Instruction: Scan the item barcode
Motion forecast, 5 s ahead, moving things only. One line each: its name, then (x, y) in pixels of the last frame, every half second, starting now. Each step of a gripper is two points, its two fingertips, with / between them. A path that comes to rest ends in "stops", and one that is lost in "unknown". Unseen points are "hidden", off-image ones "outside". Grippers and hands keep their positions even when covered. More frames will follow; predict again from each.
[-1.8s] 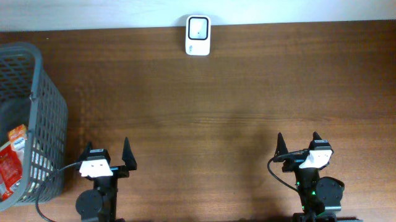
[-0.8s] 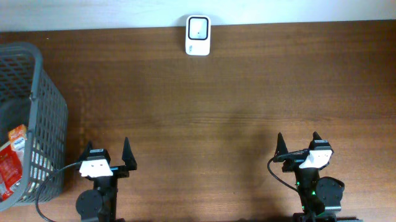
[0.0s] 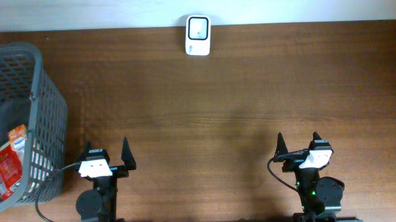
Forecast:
small orange tissue pack: (19, 137) (19, 137) (19, 137) hidden hidden (19, 137) (19, 137) (19, 137) hidden (106, 88) (144, 117)
left gripper: (88, 142)/(126, 137) (90, 128)/(129, 128) (96, 92)/(126, 95) (88, 43)/(102, 56) (43, 50)/(57, 74) (6, 89)/(26, 104) (8, 117)/(25, 124) (9, 128)/(25, 133) (7, 106)/(23, 114) (81, 84)/(90, 103) (145, 107)/(147, 123)

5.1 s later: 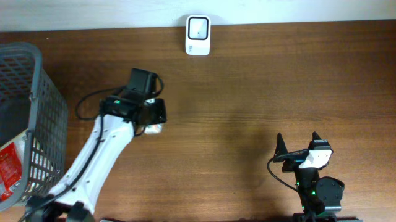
small orange tissue pack: (153, 124) (179, 134) stops
red snack bag: (7, 169) (7, 169) hidden (7, 169) (7, 169) (7, 169) hidden hidden (99, 79) (137, 103) (166, 120)
left gripper: (155, 113)/(156, 128) (104, 63)/(115, 86) (16, 94)/(37, 110) (9, 117)/(27, 121) (6, 138)/(23, 144) (5, 151)/(19, 158) (6, 151)/(19, 159) outside (101, 83)/(110, 106) (134, 94)/(138, 112) (158, 70)/(163, 91)

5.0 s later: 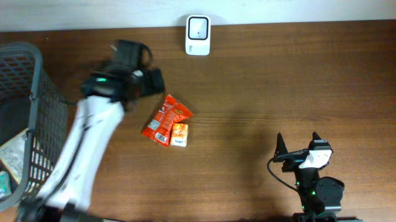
cream and blue snack bag: (12, 158) (12, 158) (12, 158) (12, 158) (12, 151) (10, 133) (8, 115) (64, 83) (132, 111) (142, 115) (142, 115)
left gripper: (158, 70)/(163, 91) (60, 88)/(71, 101) (2, 105)/(18, 114) (5, 122)/(21, 131) (6, 127)/(22, 136) (6, 114)/(20, 123) (5, 101)/(17, 111) (74, 75)/(85, 97) (145, 94)/(146, 112) (163, 78)/(165, 97) (64, 102)/(74, 115)

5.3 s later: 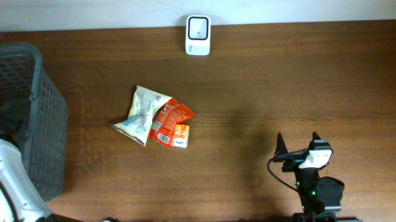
small teal tissue pack: hidden hidden hidden hidden hidden (1, 69) hidden hidden hidden (187, 93) (187, 93)
left gripper: (4, 117)/(20, 126) (2, 162)/(16, 169) (0, 174)/(12, 180) (0, 174)/(12, 180) (5, 123)/(22, 138) (65, 77)/(79, 98) (161, 89)/(160, 106) (155, 94)/(156, 111) (93, 87)/(101, 103) (30, 79)/(46, 96) (33, 82)/(49, 100)

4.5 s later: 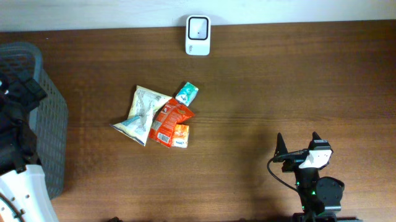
left gripper: (30, 79)/(46, 96) (33, 82)/(49, 100) (36, 85)/(51, 104) stops

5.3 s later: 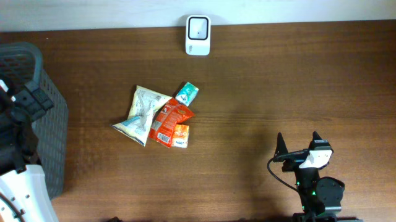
small orange tissue pack: (181, 136) (181, 136) (181, 136) (181, 136) (181, 136) (182, 136) (188, 137) (195, 138) stops
red snack bag: (170, 122) (170, 122) (170, 122) (170, 122) (170, 122) (171, 122) (174, 124) (177, 126) stops
cream and blue snack bag: (142, 115) (142, 115) (142, 115) (142, 115) (142, 115) (144, 114) (155, 113) (166, 111) (195, 112) (222, 113) (222, 113)
right gripper: (280, 133)/(315, 131) (275, 133)/(310, 129) (271, 124)/(296, 115) (243, 109)/(230, 92) (165, 96)/(161, 85) (155, 107)/(152, 95) (165, 109)/(160, 96) (176, 111)/(169, 97) (202, 109)/(195, 99) (232, 100)/(225, 91) (254, 64)/(257, 39)

